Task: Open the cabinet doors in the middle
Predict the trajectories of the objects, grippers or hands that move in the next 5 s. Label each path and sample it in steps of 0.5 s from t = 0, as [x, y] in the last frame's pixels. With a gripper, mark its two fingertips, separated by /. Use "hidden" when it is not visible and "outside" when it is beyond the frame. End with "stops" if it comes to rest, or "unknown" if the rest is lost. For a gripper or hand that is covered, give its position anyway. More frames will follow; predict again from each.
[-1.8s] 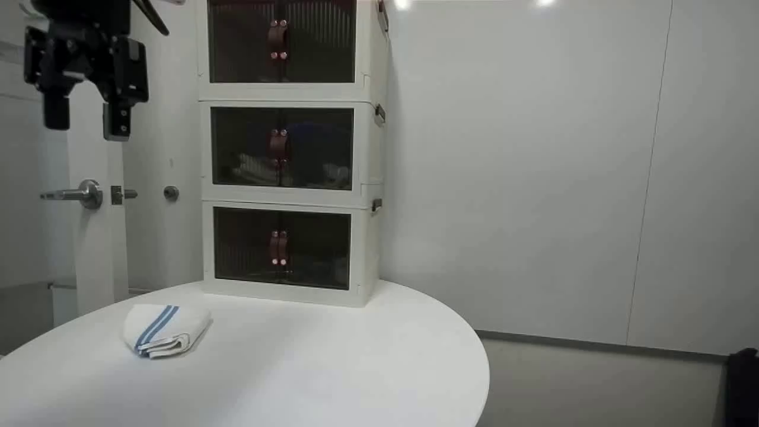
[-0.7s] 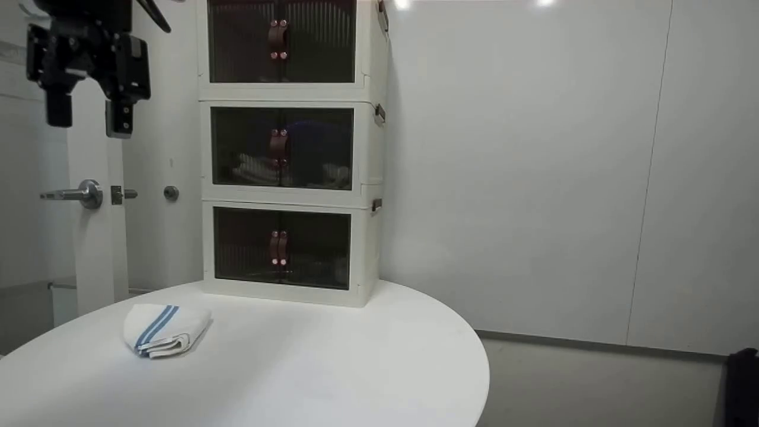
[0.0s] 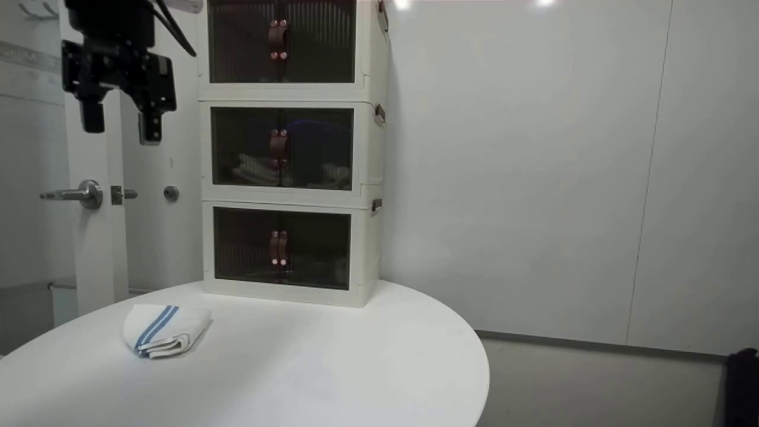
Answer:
gripper: [150, 145]/[98, 134] [204, 149]/[157, 138] [244, 141]/[200, 128] [277, 139]/[236, 124] [291, 151]/[256, 132] [291, 154]/[259, 134] [282, 156]/[249, 138] [284, 154]/[251, 139] [285, 146]/[256, 134] [283, 145]/[272, 141] [279, 146]/[277, 145]

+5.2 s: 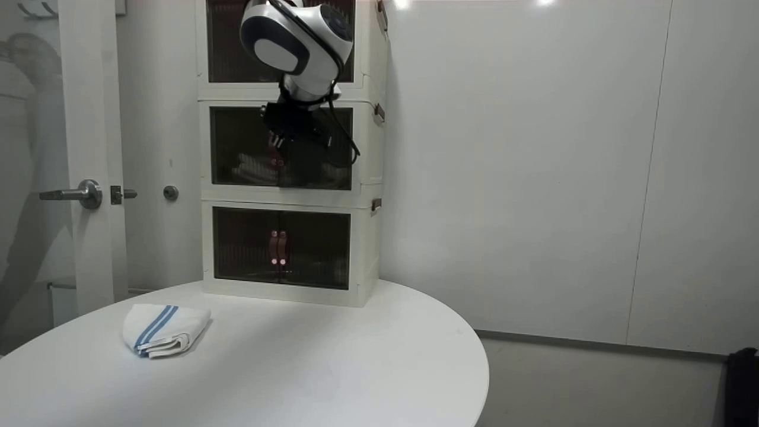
gripper: [277, 147]/[275, 146] [273, 147]/[271, 146] [271, 158]/[258, 152] [284, 167]/[250, 152] [290, 144]/[254, 132] [270, 111]/[235, 101] [265, 90]/[235, 85] [275, 92]/[251, 92] [281, 98]/[260, 99] [296, 99]/[277, 102] [309, 98]/[291, 102]

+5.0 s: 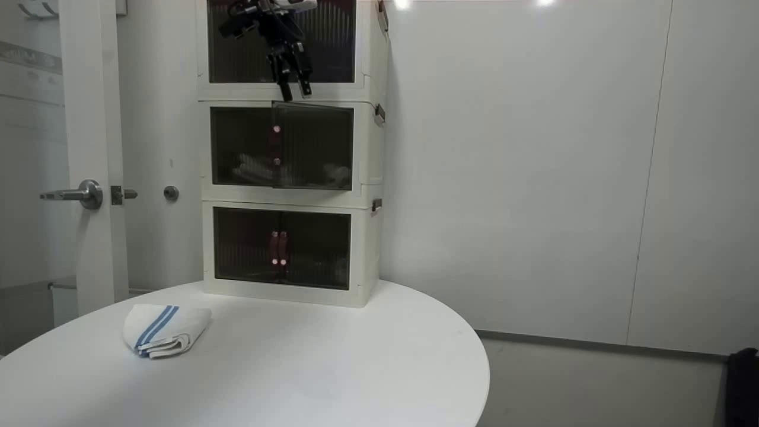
right-hinged tinted cabinet door: [313, 146] [313, 146] [313, 146] [313, 146] [313, 146] [313, 146] [317, 145] [321, 143] [334, 142] [349, 141] [351, 141]
gripper: [309, 98]/[291, 102] [309, 93]/[291, 97] [275, 66]/[256, 68] [274, 101]/[256, 104] [287, 111]/[269, 114] [290, 111]/[272, 113] [291, 111]/[274, 113] [327, 108]/[311, 112] [343, 96]/[326, 102] [372, 97]/[347, 106] [375, 86]/[345, 95]

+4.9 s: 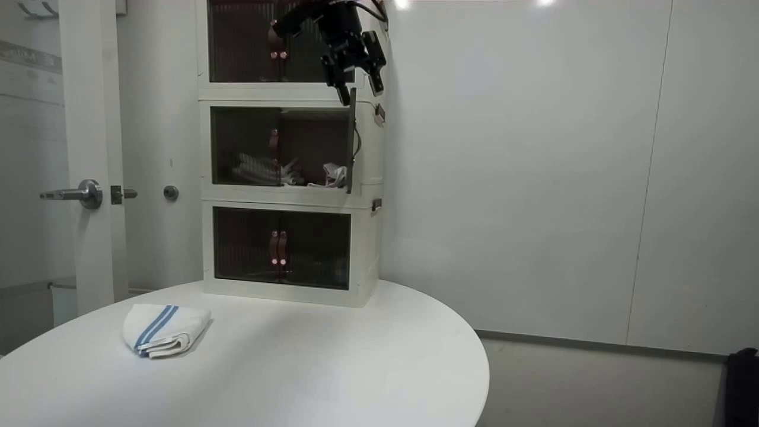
gripper: [379, 96]/[350, 106] [346, 20]/[312, 30] [276, 11]/[239, 23] [252, 93]/[223, 112] [249, 144]/[233, 156] [249, 139]/[240, 148] [268, 129]/[261, 139] [283, 132]/[273, 143] [285, 137]/[278, 144] [280, 144]/[279, 145] [276, 145]/[275, 146]

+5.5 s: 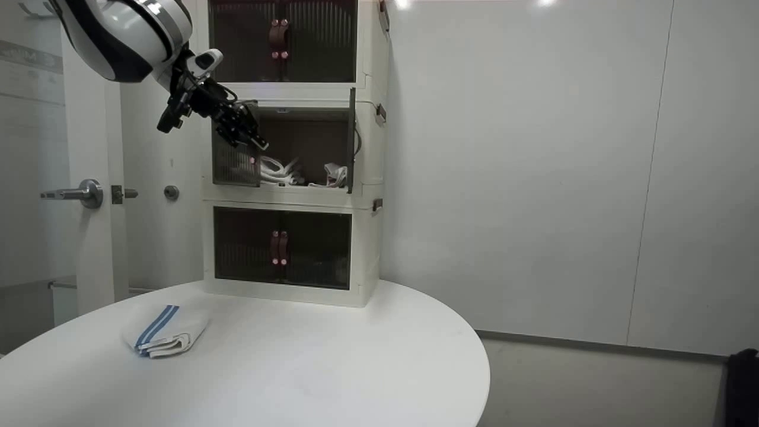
left-hinged tinted cabinet door: [236, 145] [235, 144] [234, 144] [234, 144] [234, 144] [234, 144] [232, 143] [222, 142] [201, 140] [182, 139] [178, 139]
gripper: [266, 147]/[261, 150] [257, 141]/[235, 145] [224, 127]/[189, 128] [255, 72]/[216, 80] [261, 69]/[220, 78] [264, 99]/[226, 106] [265, 112]/[229, 120] [232, 111]/[193, 115] [202, 95]/[158, 96] [186, 102]/[141, 102] [180, 86]/[136, 84]

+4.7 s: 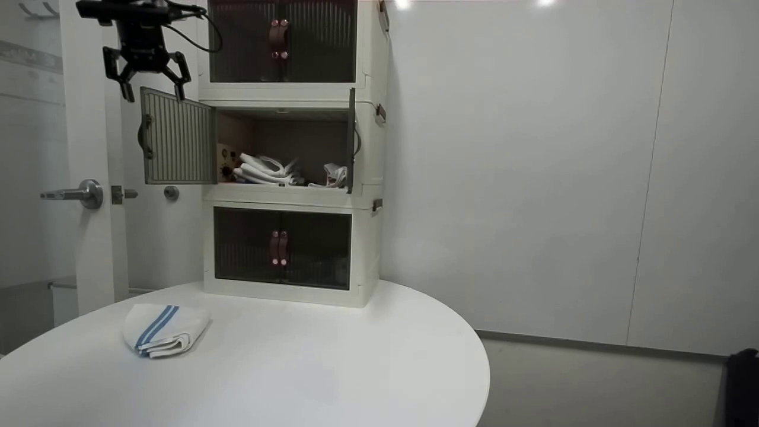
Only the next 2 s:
gripper: [181, 103]/[136, 103] [183, 61]/[139, 56] [232, 14]/[189, 4] [254, 77]/[209, 68] [261, 104]/[213, 103]

